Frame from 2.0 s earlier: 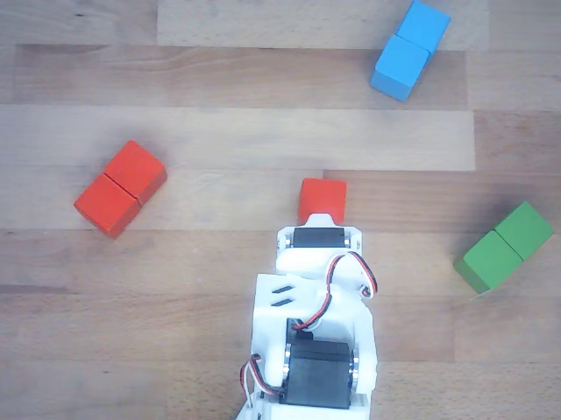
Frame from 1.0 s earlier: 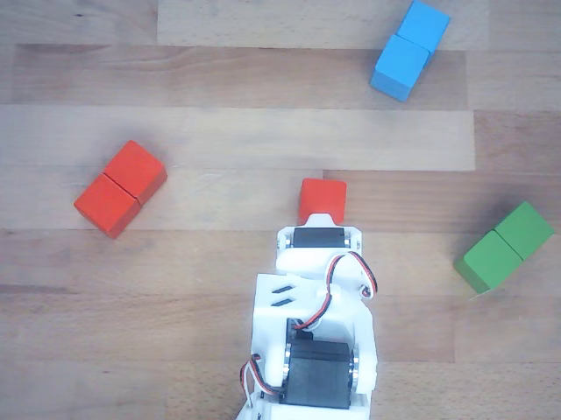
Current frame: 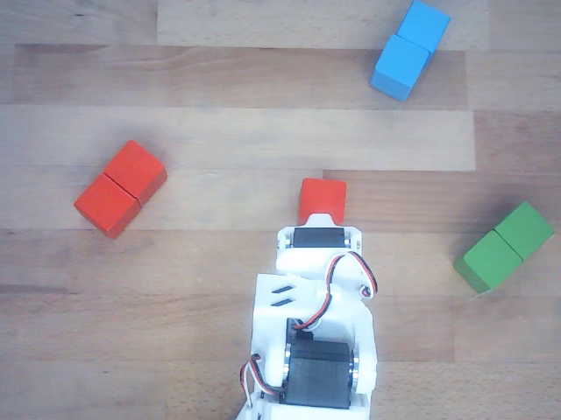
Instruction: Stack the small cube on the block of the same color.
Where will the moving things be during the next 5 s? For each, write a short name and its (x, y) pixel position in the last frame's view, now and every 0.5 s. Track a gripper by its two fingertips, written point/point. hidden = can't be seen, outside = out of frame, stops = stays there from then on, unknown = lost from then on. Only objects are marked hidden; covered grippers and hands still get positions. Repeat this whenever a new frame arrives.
white robot gripper: (318, 249)/(317, 259) (323, 246)/(323, 256) (323, 232)/(322, 247) (322, 217)/(321, 238) (322, 203)/(321, 229) (323, 166)/(322, 224) (323, 164)/(322, 225) (323, 172)/(322, 227) (327, 182)/(325, 224) (345, 184)/(340, 222) (348, 180)/(342, 219)

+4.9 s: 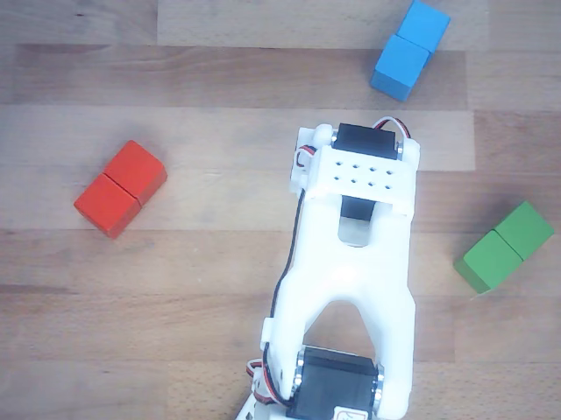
white robot gripper: (352, 185)/(345, 223) (314, 158)/(313, 199) (203, 129)/(219, 168) (99, 166)/(126, 199) (102, 156)/(129, 189) (105, 148)/(132, 181) (107, 142)/(133, 176) (104, 137)/(134, 176) (102, 119)/(141, 172) (133, 99)/(164, 155) (262, 68)/(272, 130)

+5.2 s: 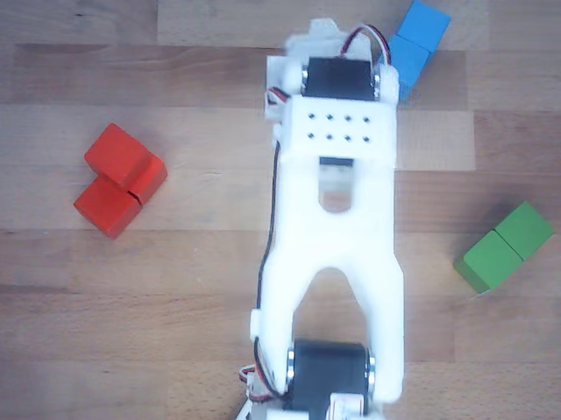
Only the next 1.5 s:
white robot gripper: (324, 54)/(324, 119) (338, 146)/(335, 179) (336, 198)/(334, 209) (322, 235)/(321, 246)

